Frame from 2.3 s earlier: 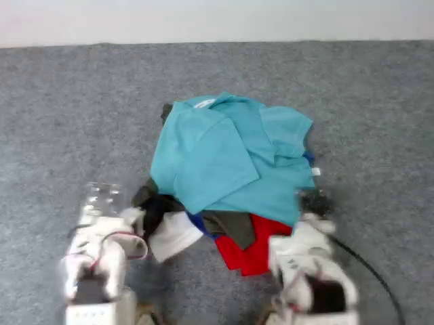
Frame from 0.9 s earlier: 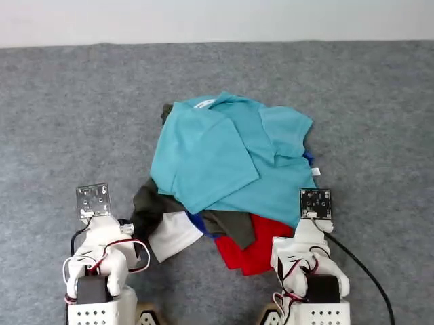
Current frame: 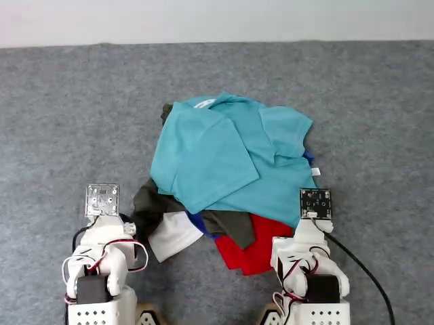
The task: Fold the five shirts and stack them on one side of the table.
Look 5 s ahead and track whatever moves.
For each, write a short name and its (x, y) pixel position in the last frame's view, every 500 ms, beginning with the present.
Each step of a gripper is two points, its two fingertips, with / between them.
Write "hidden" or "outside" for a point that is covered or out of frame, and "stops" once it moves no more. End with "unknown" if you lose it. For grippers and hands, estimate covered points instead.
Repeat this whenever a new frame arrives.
teal shirt: (232, 157) (232, 157) (232, 157) (232, 157) (232, 157) (232, 157) (232, 157) (232, 157) (232, 157) (237, 160) (186, 158)
dark olive shirt: (190, 175) (190, 175) (190, 175) (190, 175) (190, 175) (190, 175) (190, 175) (190, 175) (190, 175) (189, 173) (178, 166)
white shirt: (200, 207) (200, 207) (200, 207) (200, 207) (200, 207) (200, 207) (200, 207) (200, 207) (200, 207) (200, 205) (203, 198)
left gripper: (112, 232)/(123, 227) (112, 231)/(123, 226) (107, 222)/(119, 216) (99, 203)/(113, 199) (94, 184)/(108, 183) (106, 170)/(120, 170) (138, 155)/(153, 157) (166, 148)/(184, 153) (177, 169)/(207, 181) (189, 182)/(207, 190) (130, 171)/(137, 171)
right gripper: (304, 247)/(292, 245) (304, 247)/(292, 245) (304, 247)/(292, 245) (304, 247)/(292, 245) (304, 247)/(292, 245) (310, 234)/(298, 232) (326, 200)/(313, 199) (340, 177)/(327, 177) (345, 198)/(332, 198) (347, 207)/(334, 207) (347, 207)/(334, 207)

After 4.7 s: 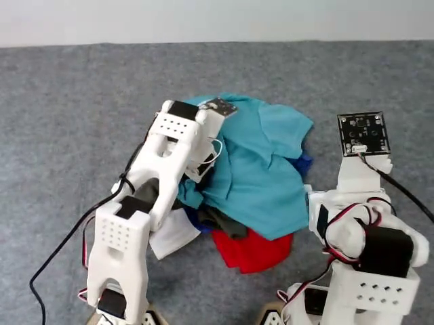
teal shirt: (240, 162) (149, 155) (72, 159) (31, 176) (21, 184) (23, 191) (24, 196) stops
dark olive shirt: (188, 171) (171, 162) (161, 157) (161, 157) (161, 157) (161, 157) (162, 157) (160, 156) (131, 144) (48, 145) (10, 183)
royal blue shirt: (241, 162) (238, 155) (236, 151) (236, 151) (236, 151) (236, 151) (236, 151) (234, 150) (212, 142) (121, 141) (48, 165)
white shirt: (200, 204) (204, 193) (207, 186) (207, 186) (207, 186) (207, 186) (207, 186) (204, 187) (171, 182) (72, 178) (5, 203)
left gripper: (195, 186)/(201, 188) (87, 161)/(93, 160) (22, 146)/(28, 144) outside outside outside (141, 158)/(176, 162) (162, 165)/(182, 168) (132, 140)/(140, 142) (46, 122)/(54, 122) outside

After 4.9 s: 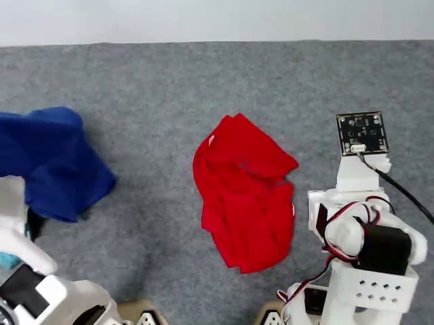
dark olive shirt: (10, 183) hidden hidden hidden (14, 169) stops
royal blue shirt: (51, 162) (37, 173) stops
white shirt: (7, 202) (0, 207) (7, 211) (15, 216) (20, 220) stops
red shirt: (245, 194) (245, 194) (245, 194) (245, 194) (245, 194) (245, 194) (245, 194) (198, 174) (151, 154) (154, 173) (155, 181)
left gripper: outside outside outside outside (158, 149)/(172, 153) (186, 185)/(203, 191) (214, 221)/(234, 229) (165, 181)/(180, 186) (117, 142)/(126, 142) (118, 152)/(145, 153) (56, 174)/(77, 169)
right gripper: (347, 206)/(333, 206) (347, 206)/(333, 206) (350, 206)/(337, 205) (354, 206)/(340, 205) (360, 208)/(347, 205) (377, 214)/(364, 210) (393, 220)/(381, 214) (393, 221)/(380, 215) (392, 221)/(380, 215) (364, 214)/(351, 212) (309, 201)/(297, 205)

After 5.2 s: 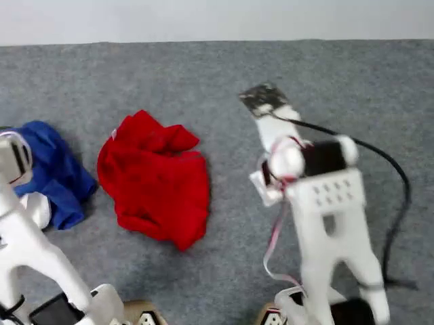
red shirt: (155, 181) (155, 181) (155, 181) (155, 181) (154, 181) (152, 180) (158, 172) (183, 173) (178, 176) stops
left gripper: (14, 186)/(26, 177) (5, 207)/(16, 199) (8, 207)/(19, 199) (9, 207)/(20, 199) (20, 209)/(31, 202) (20, 209)/(31, 202) (21, 208)/(31, 202) (22, 208)/(33, 201) (24, 202)/(35, 195) stops
right gripper: (279, 194)/(269, 200) (222, 207)/(212, 218) (198, 198)/(188, 219) (196, 200)/(187, 222) (186, 212)/(180, 229) (189, 215)/(184, 221) (218, 177)/(211, 182) (278, 161)/(271, 167) (247, 175)/(239, 180) (247, 188)/(237, 194) (245, 185)/(233, 192)

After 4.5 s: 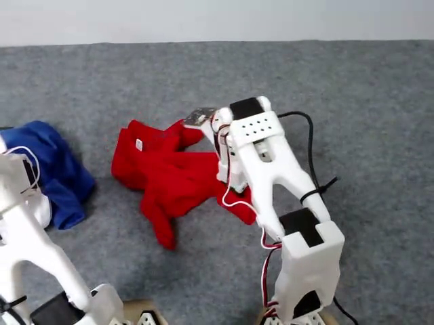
red shirt: (178, 178) (179, 179) (180, 180) (180, 181) (180, 181) (180, 181) (180, 181) (181, 181) (181, 181) (193, 175) (207, 171)
left gripper: (24, 200)/(35, 194) (24, 200)/(35, 194) (24, 200)/(35, 194) (24, 200)/(35, 194) (25, 201)/(36, 194) (25, 201)/(36, 194) (26, 201)/(37, 194) (26, 201)/(37, 194) (26, 201)/(37, 194) (27, 197)/(38, 190) (51, 184)/(63, 178)
right gripper: (247, 188)/(237, 194) (245, 185)/(233, 192) (244, 182)/(230, 191) (245, 180)/(229, 191) (254, 185)/(235, 198) (258, 194)/(238, 210) (260, 199)/(242, 218) (253, 202)/(239, 215) (246, 205)/(236, 212) (276, 183)/(268, 189) (309, 167)/(301, 173)

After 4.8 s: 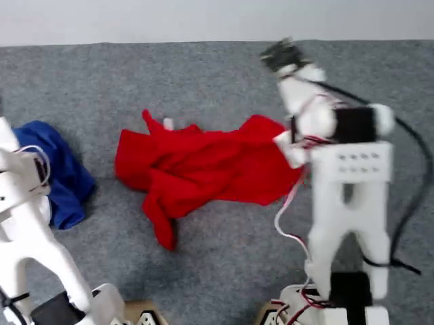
red shirt: (205, 169) (210, 175) (214, 180) (218, 186) (211, 191) (203, 196) (195, 202) (193, 203) stops
left gripper: (28, 193)/(39, 186) (85, 170)/(98, 166) (141, 147)/(156, 146) (198, 125)/(214, 126) (177, 147)/(191, 149) (156, 170)/(167, 172) (134, 192)/(143, 196) (129, 198)/(143, 203) (123, 204)/(144, 211) (129, 202)/(144, 207) (135, 200)/(144, 204)
right gripper: (309, 161)/(301, 167) (308, 177)/(300, 183) (307, 193)/(299, 199) (307, 209)/(298, 215) (299, 205)/(291, 212) (292, 202)/(284, 209) (285, 199)/(277, 206) (280, 199)/(272, 206) (275, 199)/(267, 206) stops

